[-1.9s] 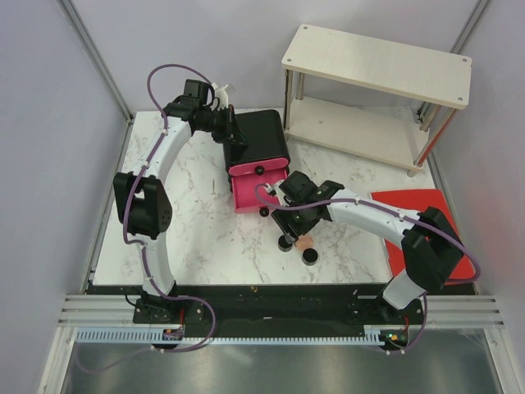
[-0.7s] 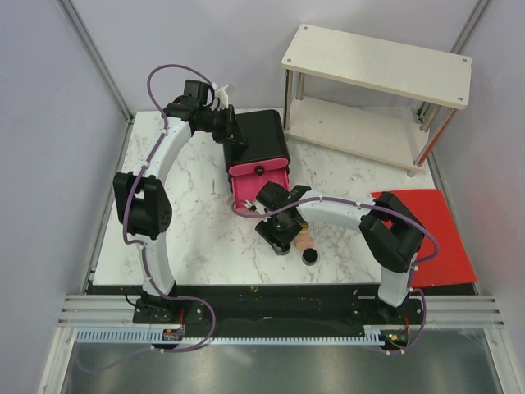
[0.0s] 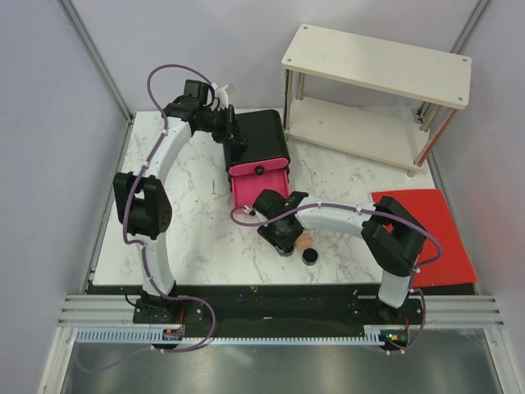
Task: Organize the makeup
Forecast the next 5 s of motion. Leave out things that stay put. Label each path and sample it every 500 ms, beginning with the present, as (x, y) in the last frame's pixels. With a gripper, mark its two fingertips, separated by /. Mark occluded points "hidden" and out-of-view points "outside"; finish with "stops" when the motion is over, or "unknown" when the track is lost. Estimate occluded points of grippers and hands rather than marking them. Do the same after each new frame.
small black round jar: (285, 248) (284, 236) hidden hidden hidden (247, 200) stops
robot's right gripper: (282, 252)/(291, 242) (279, 235)/(288, 224) (244, 201)/(254, 191) (239, 194)/(249, 184) (240, 197)/(252, 186) (249, 194)/(264, 181) (295, 229)/(312, 217) (301, 251)/(318, 239) (301, 256)/(314, 247) (303, 266)/(317, 257) (306, 264)/(317, 256)

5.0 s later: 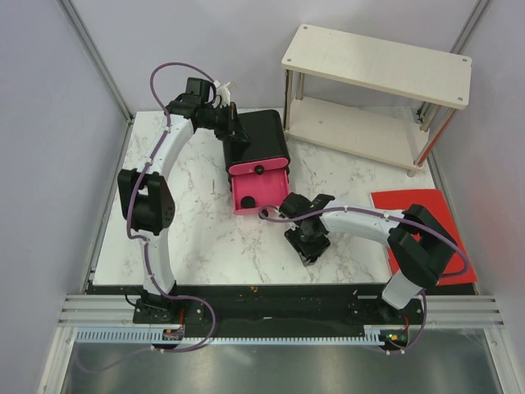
small black round jar: (309, 258) hidden hidden hidden (273, 201) stops
peach round powder puff: hidden hidden (304, 242) (304, 242) (304, 242) (304, 242) (304, 242) (302, 237) (283, 195) (264, 183) (260, 195)
robot's right gripper: (306, 263)/(317, 255) (285, 225)/(296, 215) (270, 195)/(281, 188) (265, 193)/(279, 184) (276, 192)/(292, 183) (299, 238)/(307, 233) (298, 247)/(303, 245) (303, 241)/(303, 241) (288, 201)/(288, 201) (263, 190)/(270, 186) (271, 189)/(272, 188)

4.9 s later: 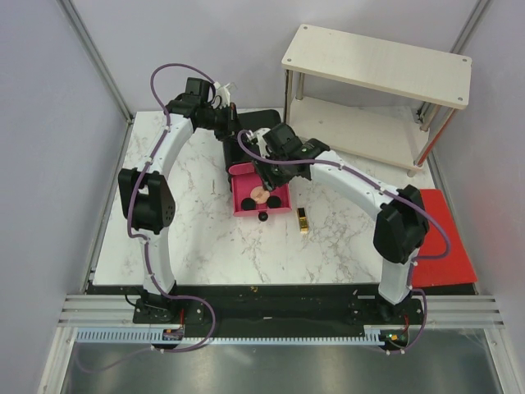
pink drawer with black knob: (261, 194) (261, 194) (261, 193) (259, 177) (256, 168) (255, 167) (254, 167) (254, 167) (254, 163) stops
robot's right gripper: (264, 188)/(274, 182) (279, 218)/(279, 218) (281, 223)/(281, 223) (270, 195)/(270, 195) (265, 181)/(265, 181) (264, 177)/(264, 177) (282, 151)/(282, 151) (277, 180)/(277, 180) (270, 179)/(270, 179) (268, 179)/(269, 181) (268, 185)/(268, 185)

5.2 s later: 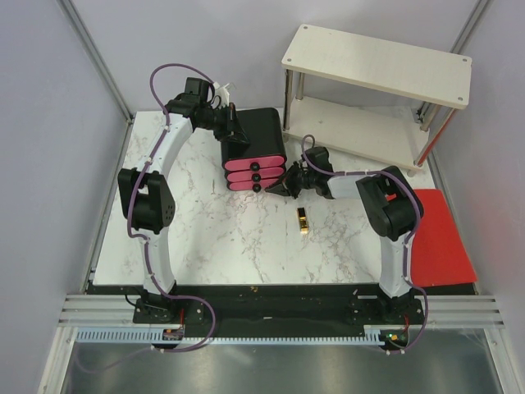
pink drawer with black knob: (254, 170) (254, 169) (252, 168) (252, 167) (252, 167) (252, 167) (252, 167) (252, 167) (252, 167) (253, 170) (257, 183)
robot's right gripper: (266, 190)/(266, 190) (261, 187)/(261, 187) (257, 183)/(257, 183) (257, 180)/(257, 180) (258, 180)/(263, 192) (261, 187)/(264, 197) (265, 190)/(266, 199) (258, 184)/(259, 192) (255, 183)/(258, 192) (257, 186)/(258, 187) (262, 197)/(264, 202)

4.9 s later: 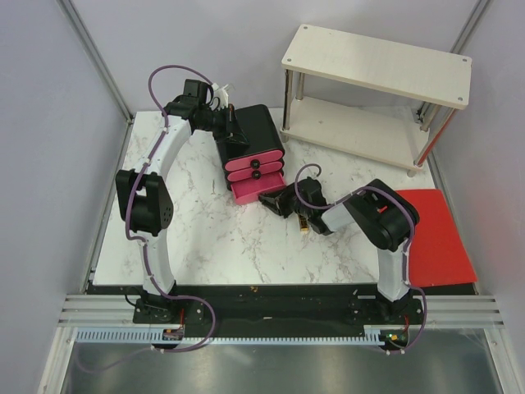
black and gold lipstick: (303, 220) (303, 220) (303, 220) (303, 220) (308, 220) (315, 221) (316, 217) (314, 208) (313, 207) (302, 191) (283, 179)
robot's right gripper: (262, 197)/(263, 201) (263, 201)/(265, 207) (261, 198)/(267, 211) (267, 182)/(281, 189) (310, 231)/(327, 228) (308, 229)/(324, 226) (307, 227)/(326, 224) (304, 209)/(322, 209) (312, 204)/(314, 204) (298, 186)/(302, 186) (276, 171)/(281, 173)

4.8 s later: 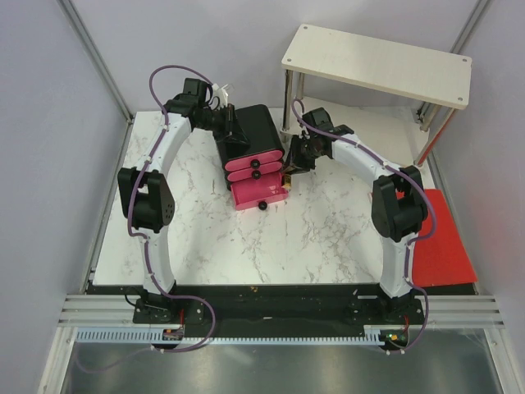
black and gold lipstick: (288, 178) (277, 181) (264, 185) (261, 185) (261, 185) (261, 185) (261, 185) (261, 185) (260, 183) hidden hidden
pink drawer with black knob: (258, 187) (258, 187) (256, 187) (256, 187) (256, 187) (256, 187) (256, 187) (255, 187) (254, 184) (251, 175) (248, 167)
robot's right gripper: (283, 171)/(288, 173) (273, 175)/(278, 178) (268, 176)/(288, 190) (270, 178)/(291, 190) (300, 163)/(329, 161) (295, 182)/(306, 179) (281, 207)/(281, 207) (268, 197)/(268, 197) (269, 197)/(269, 197) (261, 189)/(261, 189) (259, 180)/(259, 180)

